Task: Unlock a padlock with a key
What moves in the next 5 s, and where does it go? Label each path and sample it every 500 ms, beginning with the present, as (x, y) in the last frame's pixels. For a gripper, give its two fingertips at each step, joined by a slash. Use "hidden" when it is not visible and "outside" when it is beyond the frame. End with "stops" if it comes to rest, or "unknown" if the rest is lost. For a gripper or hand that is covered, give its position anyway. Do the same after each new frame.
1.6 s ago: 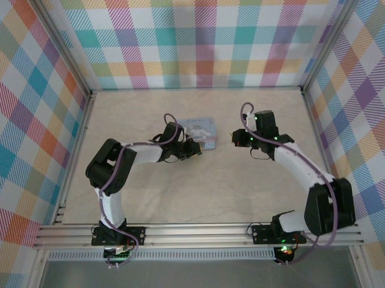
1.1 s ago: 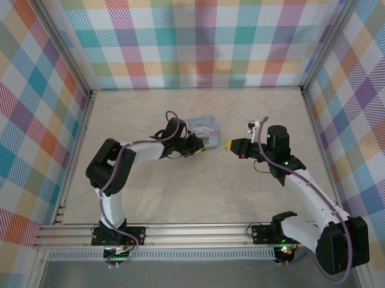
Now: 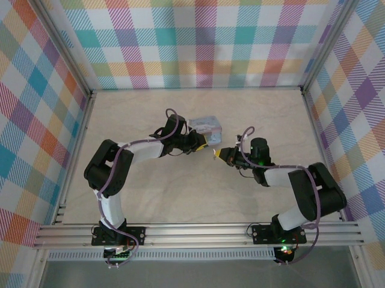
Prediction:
small silver keys on a ring: (215, 154) (211, 153) (208, 152) (208, 151) (207, 151) (205, 149) (204, 147) (204, 145) (204, 144) stops
small blue padlock: (205, 144) (205, 144) (205, 144) (205, 143) (204, 142) (203, 140) (202, 138) (202, 138) (202, 137) (201, 136) (200, 134)
robot's left gripper: (206, 143)/(208, 142) (207, 143)/(208, 142) (207, 143)/(208, 142) (207, 142)/(208, 142) (206, 141)/(208, 140) (205, 141)/(206, 140) (203, 137)/(204, 136) (203, 135)/(203, 134) (204, 136)/(205, 135) (203, 134)/(204, 133) (203, 133)/(203, 133)
robot's right gripper: (216, 152)/(217, 152) (212, 153)/(212, 153) (210, 150)/(210, 150) (210, 150)/(210, 150) (209, 148)/(209, 148) (208, 147)/(208, 147) (206, 143)/(206, 143) (206, 140)/(206, 141) (208, 140)/(208, 141) (205, 137)/(205, 138) (205, 137)/(205, 137)

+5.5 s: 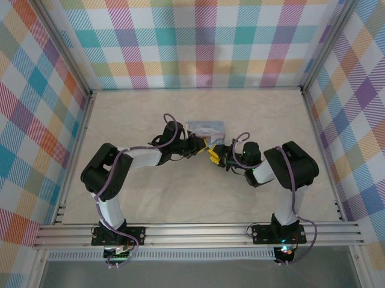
small silver keys on a ring: (208, 152) (214, 157) hidden hidden hidden hidden hidden hidden hidden (206, 166) (212, 160)
small blue padlock: (205, 145) (209, 150) hidden hidden hidden hidden hidden hidden hidden (205, 160) (209, 156)
robot's left gripper: (207, 145)/(208, 144) (211, 148)/(211, 148) (211, 150)/(212, 149) (211, 149)/(212, 149) (211, 149)/(212, 149) (210, 151)/(211, 151) (209, 153)/(210, 152) (208, 152)/(209, 152) (205, 156)/(207, 155) stops
robot's right gripper: (211, 147)/(211, 152) (218, 155)/(221, 159) (218, 155)/(224, 157) (210, 157)/(218, 155) (208, 156)/(216, 154) (206, 157)/(214, 154) (206, 159)/(211, 156) (208, 158)/(208, 158) (204, 163)/(210, 161) (214, 159)/(220, 158) (216, 151)/(222, 150)

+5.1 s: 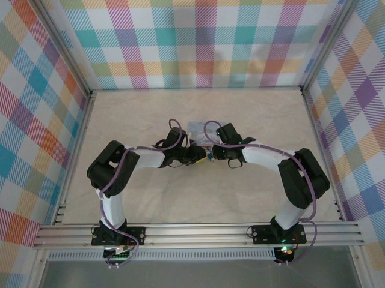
robot's left gripper: (205, 156)/(208, 155) (195, 152)/(200, 150) (187, 127)/(193, 123) stops
robot's right gripper: (216, 150)/(222, 150) (217, 153)/(225, 151) (212, 159)/(222, 157) (207, 158)/(217, 155) (205, 157)/(214, 154) (206, 159)/(213, 156) (208, 157)/(211, 156) (206, 160)/(207, 159) (208, 162)/(208, 162) stops

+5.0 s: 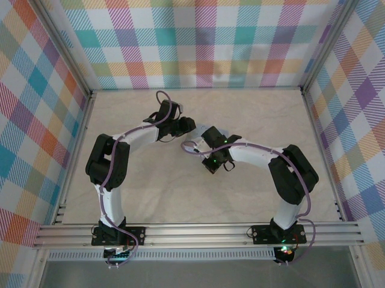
light blue cartoon tin box: (206, 142) (206, 143) (206, 143) (206, 143) (204, 143) (201, 143) (198, 142) stops
robot's left gripper: (188, 127)/(194, 125) (189, 127)/(194, 125) (189, 127)/(194, 125) (189, 127)/(194, 125) (189, 128)/(194, 125) (175, 128)/(184, 123) (159, 134)/(175, 124) (154, 144)/(170, 135) (155, 150)/(171, 142) stops
robot's right gripper: (208, 163)/(208, 163) (205, 162)/(205, 162) (205, 162)/(205, 162) (203, 161)/(203, 160) (198, 159)/(198, 159) (204, 160)/(205, 160) (207, 154)/(207, 154) (220, 142)/(220, 142) (249, 138)/(250, 138) (248, 144)/(248, 144) (244, 146)/(246, 146)

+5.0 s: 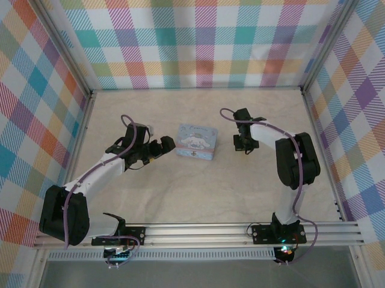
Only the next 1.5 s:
robot's left gripper: (156, 153)/(173, 145) (156, 153)/(173, 145) (138, 136)/(159, 130) (114, 144)/(135, 140)
robot's right gripper: (244, 146)/(246, 146) (241, 142)/(250, 142) (248, 134)/(271, 136) (260, 138)/(282, 141)

